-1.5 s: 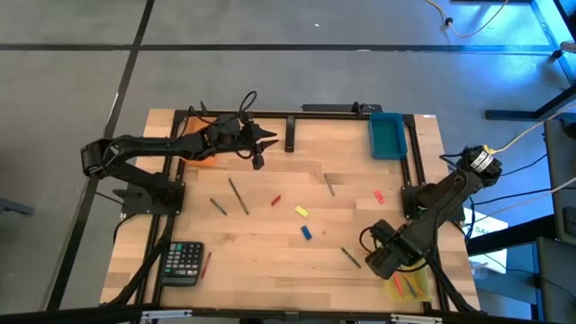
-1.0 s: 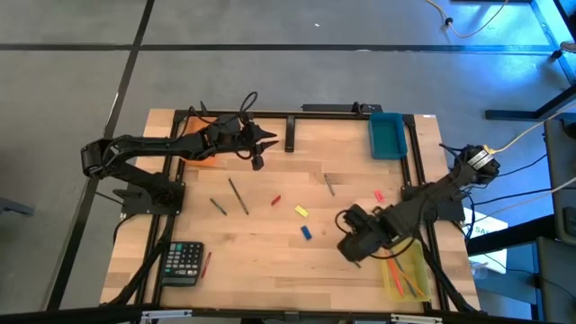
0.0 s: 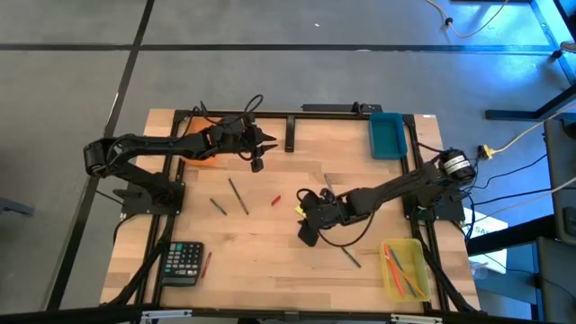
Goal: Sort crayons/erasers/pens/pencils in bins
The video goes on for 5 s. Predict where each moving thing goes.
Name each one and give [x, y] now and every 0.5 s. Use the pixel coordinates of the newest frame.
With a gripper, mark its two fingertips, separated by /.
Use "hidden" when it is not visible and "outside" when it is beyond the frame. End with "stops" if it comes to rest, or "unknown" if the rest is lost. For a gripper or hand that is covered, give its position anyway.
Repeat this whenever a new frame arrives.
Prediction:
brown pencil: [239, 196] [239, 196] [239, 196] [239, 196] [239, 196] [239, 196] [239, 196] [240, 196] [245, 191] [262, 175] [275, 168]
robot's left gripper: [276, 140]/[277, 145] [276, 141]/[277, 146] [275, 142]/[276, 147] [275, 142]/[276, 147] [261, 164]/[262, 168] [241, 199]/[241, 204] [238, 197]/[237, 201] [240, 198]/[240, 200] [250, 194]/[250, 195] [265, 175]/[265, 176] [285, 169]/[285, 170]
robot's right gripper: [299, 223]/[304, 213] [298, 220]/[303, 210] [294, 214]/[300, 204] [293, 208]/[299, 198] [300, 194]/[304, 183] [289, 200]/[290, 189] [288, 202]/[290, 191] [289, 209]/[290, 197] [288, 200]/[289, 189] [295, 185]/[298, 174] [296, 183]/[299, 173]

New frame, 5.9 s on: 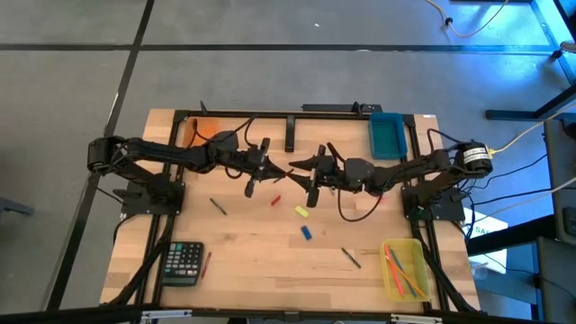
brown pencil: [284, 176] [284, 176] [302, 180] [325, 184] [356, 201] [388, 247] [403, 275] [397, 274] [392, 272] [388, 269] [388, 269]
yellow bin: [406, 270] [406, 270] [406, 270] [406, 270] [406, 270] [406, 270] [406, 270] [406, 270] [401, 268] [395, 265] [395, 265]
robot's left gripper: [286, 176]/[286, 177] [286, 176]/[286, 177] [287, 172]/[286, 176] [287, 168]/[286, 176] stops
robot's right gripper: [287, 173]/[289, 163] [287, 171]/[288, 170] [288, 170]/[288, 168] [298, 168]/[298, 167] [351, 189]/[352, 188] [385, 236]/[387, 235] [392, 265]/[394, 263] [410, 276]/[416, 273] [375, 257]/[380, 254] [381, 249]/[386, 245] [360, 229]/[364, 225]

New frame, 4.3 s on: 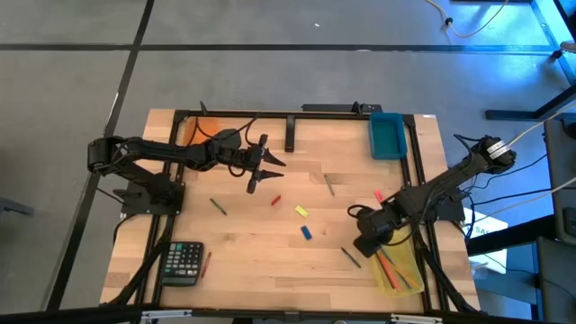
robot's left gripper: [286, 166]/[284, 175] [286, 166]/[284, 175] [286, 166]/[284, 175] [286, 167]/[284, 176] [286, 167]/[284, 176] [286, 167]/[284, 176] [287, 174]/[284, 183] [293, 180]/[290, 189] [307, 192]/[302, 201] [306, 204]/[300, 215] [296, 173]/[296, 183]
robot's right gripper: [368, 250]/[373, 246] [375, 244]/[380, 239] [347, 224]/[351, 220] [361, 242]/[365, 237] [369, 245]/[373, 241] [341, 226]/[345, 222] [335, 218]/[339, 213] [333, 217]/[336, 211] [331, 208]/[334, 202] [328, 200]/[332, 195] [331, 187]/[336, 182]

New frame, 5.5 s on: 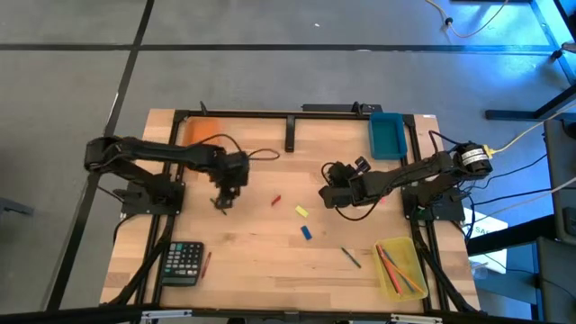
robot's left gripper: [236, 189]/[234, 199] [223, 199]/[222, 209] [217, 199]/[217, 209] [218, 199]/[219, 206] [221, 198]/[222, 202] [222, 199]/[223, 201] [222, 199]/[223, 201] [222, 199]/[222, 201] [222, 198]/[223, 200] [226, 195]/[227, 197] [228, 188]/[229, 190]
robot's right gripper: [333, 172]/[338, 168] [328, 169]/[332, 165] [328, 166]/[332, 162] [327, 152]/[332, 147] [330, 154]/[334, 149] [319, 153]/[323, 149] [318, 151]/[321, 148] [316, 143]/[319, 140] [319, 140]/[322, 136] stops

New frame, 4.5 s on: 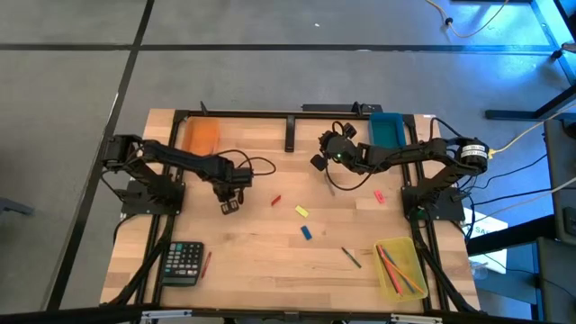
robot's left gripper: [226, 195]/[227, 197] [228, 188]/[229, 190] [226, 164]/[227, 166] [217, 148]/[218, 149] [221, 156]/[223, 157] [235, 173]/[236, 175] [240, 193]/[242, 199] [243, 194]/[244, 201] [243, 196]/[245, 203] stops
robot's right gripper: [320, 138]/[323, 135] [320, 137]/[323, 134] [320, 137]/[323, 134] [318, 137]/[321, 134] [318, 137]/[321, 134] [313, 141]/[316, 138] [308, 149]/[311, 146] [304, 156]/[306, 153] stops

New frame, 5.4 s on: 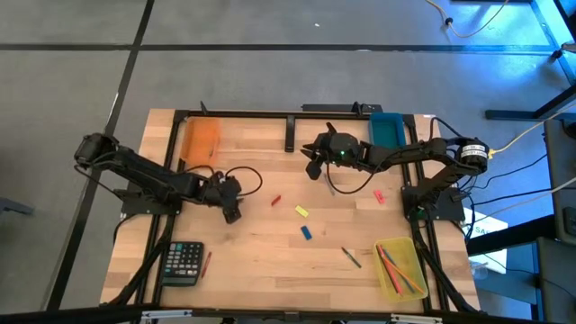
dark green pen: [232, 202] [232, 202] [232, 202] [231, 198] [231, 193] hidden [244, 177] [242, 175] hidden hidden hidden
robot's left gripper: [239, 195]/[242, 202] [235, 195]/[238, 202] [233, 197]/[236, 203] [233, 196]/[233, 197] [235, 190]/[235, 190] [236, 181]/[236, 182] [247, 175]/[248, 176] [245, 173]/[245, 173] [242, 169]/[242, 169] [210, 143]/[211, 144] [193, 127]/[195, 128]

